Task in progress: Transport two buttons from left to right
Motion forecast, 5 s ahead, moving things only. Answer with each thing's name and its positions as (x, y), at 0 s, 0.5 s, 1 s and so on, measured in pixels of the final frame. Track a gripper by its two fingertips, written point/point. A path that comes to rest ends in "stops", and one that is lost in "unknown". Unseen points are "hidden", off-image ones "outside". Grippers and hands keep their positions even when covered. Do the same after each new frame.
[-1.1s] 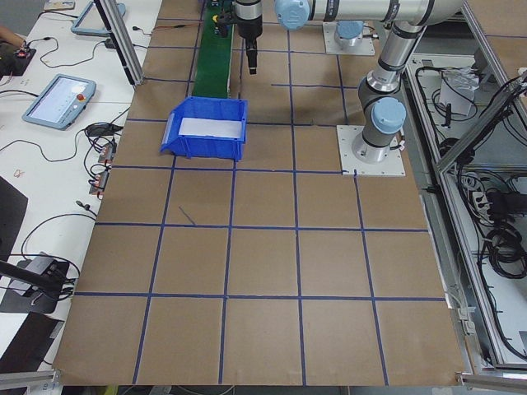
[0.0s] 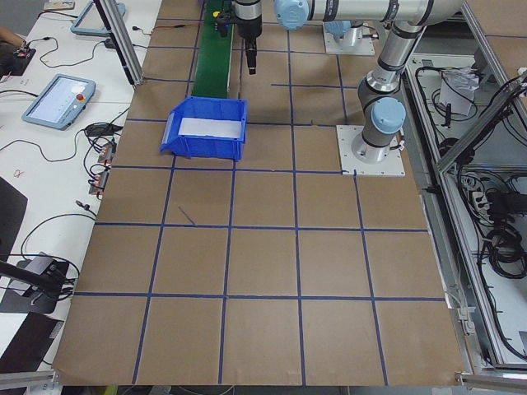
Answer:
yellow push button: (217, 15) (217, 13) (218, 12) (218, 11) (218, 9) (218, 7) (218, 6) (219, 4) (219, 3) (219, 1) hidden
robot's right gripper: outside outside outside outside outside outside (225, 7)/(209, 7) (226, 10)/(210, 10) (226, 11)/(210, 11) (224, 12)/(211, 11) (219, 8)/(212, 8)

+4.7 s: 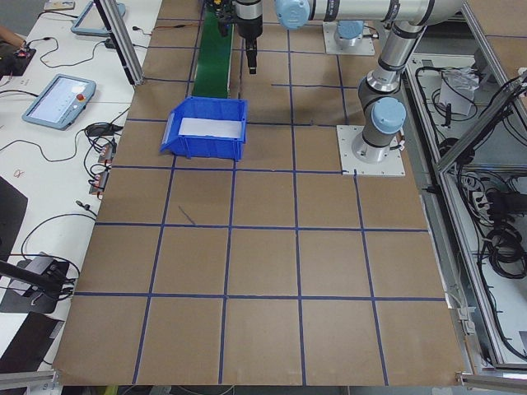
robot's right gripper: (221, 12)/(213, 12) (217, 1)/outside outside outside outside outside outside outside outside outside outside

